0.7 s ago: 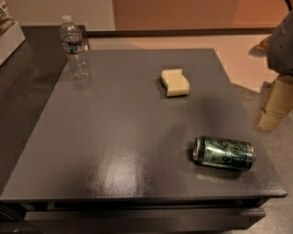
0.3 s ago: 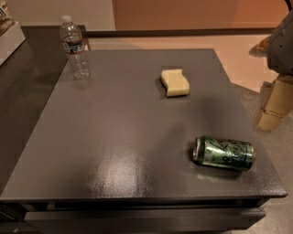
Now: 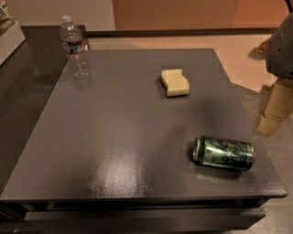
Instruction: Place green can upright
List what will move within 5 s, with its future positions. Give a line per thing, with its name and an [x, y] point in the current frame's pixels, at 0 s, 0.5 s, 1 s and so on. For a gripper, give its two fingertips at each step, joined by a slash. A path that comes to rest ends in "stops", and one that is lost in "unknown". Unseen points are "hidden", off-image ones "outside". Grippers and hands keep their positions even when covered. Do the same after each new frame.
green can: [224, 153] [224, 153] [224, 153] [224, 153] [224, 153] [224, 153] [224, 153] [223, 153] [221, 151] [216, 141] [207, 118]
robot gripper: [260, 135]/[250, 54] [248, 152]/[236, 70] [232, 170]/[220, 87] [225, 182]/[212, 99] [222, 189]/[209, 108] [222, 190]/[209, 117] [220, 182]/[210, 128] [217, 175]/[209, 135] [212, 169]/[206, 134] [205, 155]/[202, 124] [193, 130]/[195, 102]

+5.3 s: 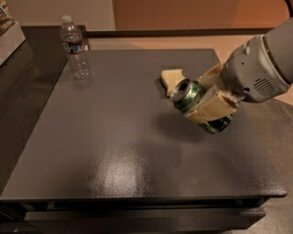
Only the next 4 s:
green can: [201, 106] [194, 102] [186, 99] [181, 107] [175, 117] [174, 121] [174, 124] [174, 126] [174, 128]
robot gripper: [187, 116]/[192, 89] [180, 111]/[187, 85] [174, 106]/[183, 81] [170, 114]/[179, 91] [165, 123]/[174, 100] [165, 128]/[173, 106] [167, 138]/[175, 105] [170, 150]/[178, 100] [174, 162]/[182, 96]

